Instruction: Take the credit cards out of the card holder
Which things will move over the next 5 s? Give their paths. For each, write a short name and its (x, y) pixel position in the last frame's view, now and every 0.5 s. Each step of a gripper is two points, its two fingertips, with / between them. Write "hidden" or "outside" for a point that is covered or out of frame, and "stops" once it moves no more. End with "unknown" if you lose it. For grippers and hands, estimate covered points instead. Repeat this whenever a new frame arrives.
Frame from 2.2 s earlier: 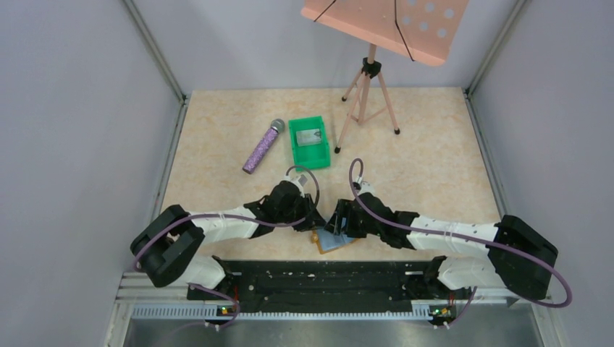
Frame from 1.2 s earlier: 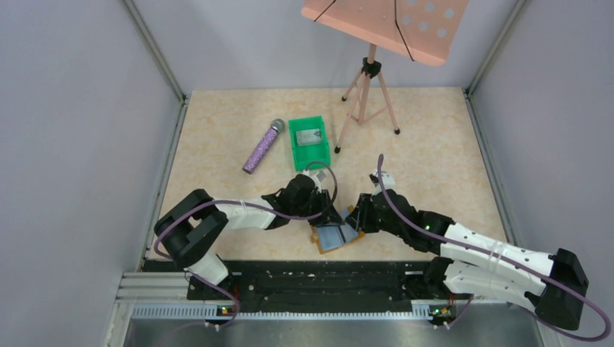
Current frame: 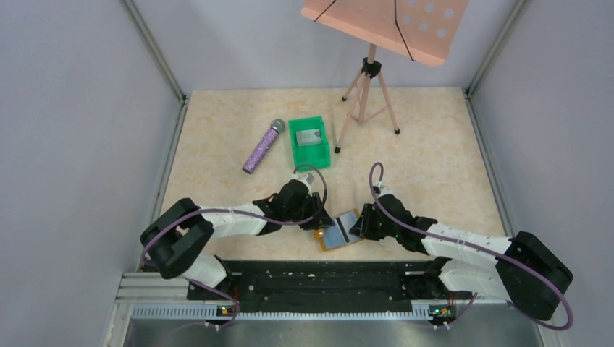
robot's right gripper: (351, 231)/(354, 231) (350, 231)/(353, 232) (347, 229)/(351, 229) (348, 227)/(352, 228) (350, 225)/(360, 226) (346, 225)/(358, 224) (350, 225)/(356, 224) (349, 223)/(358, 223) (347, 219)/(352, 218) (348, 224)/(351, 224) (350, 228)/(352, 228)

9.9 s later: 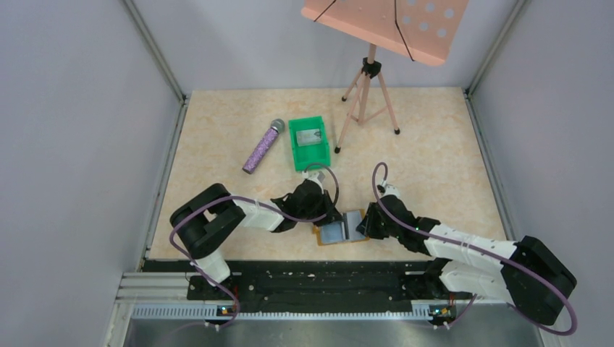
silver credit card: (347, 226) (348, 230) (344, 230) (334, 220) (323, 209) (320, 206) (319, 206) (318, 205) (319, 199) (324, 187) (332, 188)
robot's left gripper: (343, 220)/(344, 220) (345, 222)/(345, 222) (340, 223)/(340, 223) (334, 219)/(334, 219) (318, 204)/(318, 204) (302, 194)/(302, 194) (305, 201)/(305, 201) (304, 201)/(304, 201) (306, 201)/(306, 201) (295, 196)/(308, 185) (304, 190)/(317, 187)
robot's right gripper: (358, 228)/(359, 228) (356, 227)/(362, 228) (356, 222)/(362, 222) (358, 225)/(362, 225) (358, 208)/(363, 207) (327, 210)/(335, 196) (321, 210)/(326, 200) (325, 219)/(328, 206) (323, 208)/(323, 208) (330, 193)/(330, 193) (339, 192)/(339, 192)

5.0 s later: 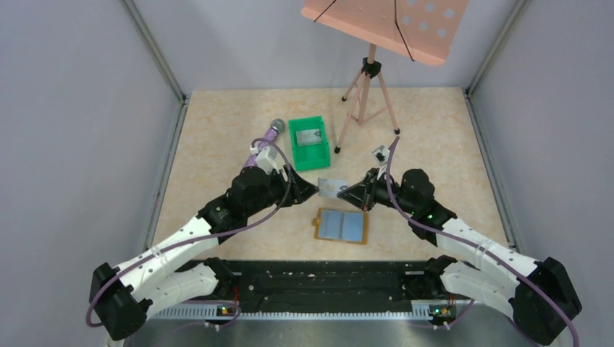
silver credit card: (333, 188) (333, 189) (336, 189) (335, 185) (316, 161) (297, 136) (291, 127) (301, 126) (307, 132) stops
robot's left gripper: (305, 190)/(317, 187) (316, 187)/(322, 186) (321, 187)/(321, 187) (320, 183)/(320, 183) (309, 170)/(309, 170) (283, 135)/(283, 135) (285, 124)/(285, 124) (294, 126)/(294, 126) (302, 129)/(302, 129) stops
robot's right gripper: (339, 194)/(339, 194) (339, 195)/(339, 195) (342, 195)/(342, 195) (343, 196)/(346, 193) (351, 199)/(365, 192) (357, 203)/(374, 199) (357, 202)/(376, 199) (356, 203)/(374, 199) stops

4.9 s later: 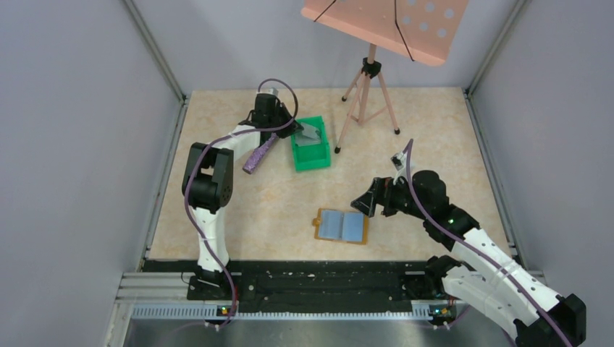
robot's left gripper: (301, 128)/(301, 128) (300, 130)/(300, 130) (295, 128)/(299, 125) (286, 124)/(308, 115) (279, 181)/(299, 175) (303, 213)/(320, 211) (285, 204)/(304, 201) (244, 192)/(270, 186) (240, 195)/(265, 190) (241, 195)/(266, 190) (256, 203)/(279, 199)
robot's right gripper: (352, 202)/(371, 198) (352, 202)/(371, 198) (352, 203)/(371, 199) (357, 201)/(376, 202) (362, 213)/(372, 216) (341, 225)/(351, 226) (327, 217)/(344, 220) (322, 217)/(341, 220) (324, 216)/(342, 219) (325, 216)/(339, 218) (325, 218)/(334, 218)

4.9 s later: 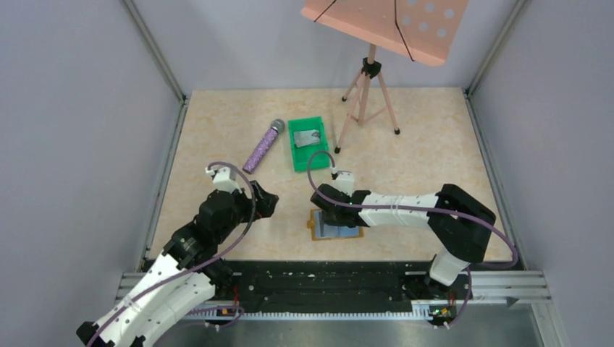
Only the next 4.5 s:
robot's left gripper: (253, 201)/(276, 197) (289, 210)/(301, 208) (315, 220)/(316, 220) (322, 228)/(322, 228) (310, 226)/(310, 226) (303, 227)/(304, 227) (294, 224)/(295, 224) stops
robot's right gripper: (325, 217)/(335, 218) (322, 219)/(329, 219) (326, 220)/(332, 221) (326, 218)/(336, 220) (320, 221)/(335, 222) (314, 226)/(333, 225) stops

